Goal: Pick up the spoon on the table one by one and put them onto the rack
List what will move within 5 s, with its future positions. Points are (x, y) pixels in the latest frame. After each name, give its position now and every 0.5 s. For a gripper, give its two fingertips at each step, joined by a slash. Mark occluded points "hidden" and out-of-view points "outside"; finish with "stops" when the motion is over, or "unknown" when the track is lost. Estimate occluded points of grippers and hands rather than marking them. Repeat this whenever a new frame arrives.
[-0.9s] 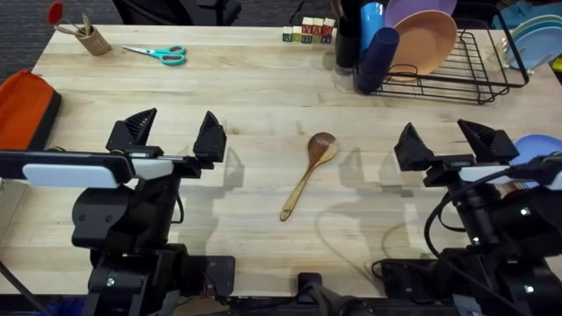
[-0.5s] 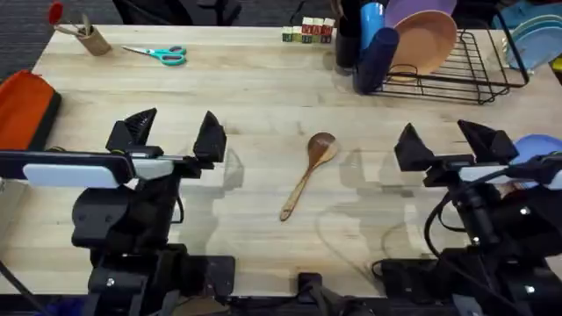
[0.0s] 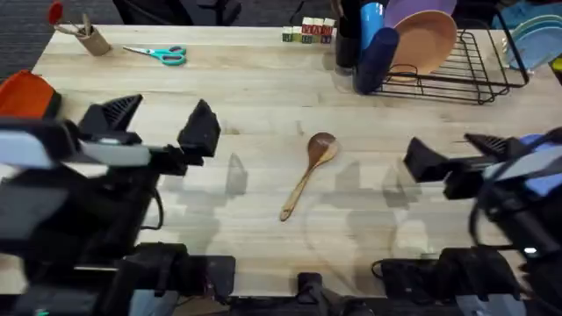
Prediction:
robot's left gripper: (141, 97)/(198, 100) (138, 41)/(199, 44) (153, 34)/(210, 35) (160, 39)/(215, 40) (236, 58)/(287, 75) (287, 105)/(328, 132) (301, 138)/(338, 163) (299, 156)/(332, 179) (300, 160)/(331, 185) (296, 162)/(326, 187) (294, 161)/(325, 186)
robot's right gripper: (418, 135)/(468, 134) (448, 92)/(508, 91) (446, 83)/(504, 83) (445, 86)/(504, 85) (445, 86)/(504, 85) (445, 86)/(504, 85) (445, 86)/(504, 85) (445, 86)/(504, 85) (445, 86)/(504, 85) (445, 86)/(504, 85) (444, 95)/(501, 95)

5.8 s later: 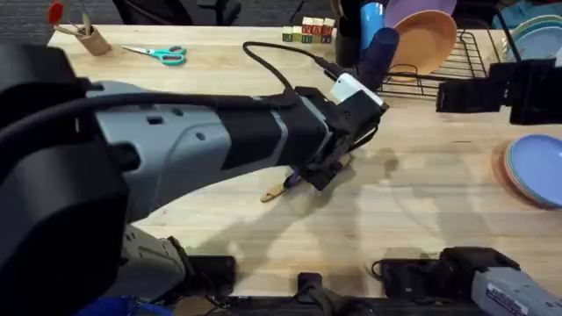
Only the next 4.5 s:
wooden spoon: (310, 172) (315, 131) (327, 93) hidden hidden hidden hidden hidden hidden hidden
robot's left gripper: (307, 172)/(307, 172) (309, 134)/(309, 134) (334, 56)/(334, 56) outside outside outside outside (358, 12)/(358, 12) (352, 9)/(372, 11) outside
robot's right gripper: (444, 96)/(501, 95) (444, 95)/(501, 94) (444, 96)/(502, 93) (443, 97)/(502, 92) (443, 97)/(502, 92) (445, 88)/(504, 82) (445, 87)/(505, 81) (445, 84)/(505, 78) (441, 87)/(498, 80) (441, 87)/(498, 80)

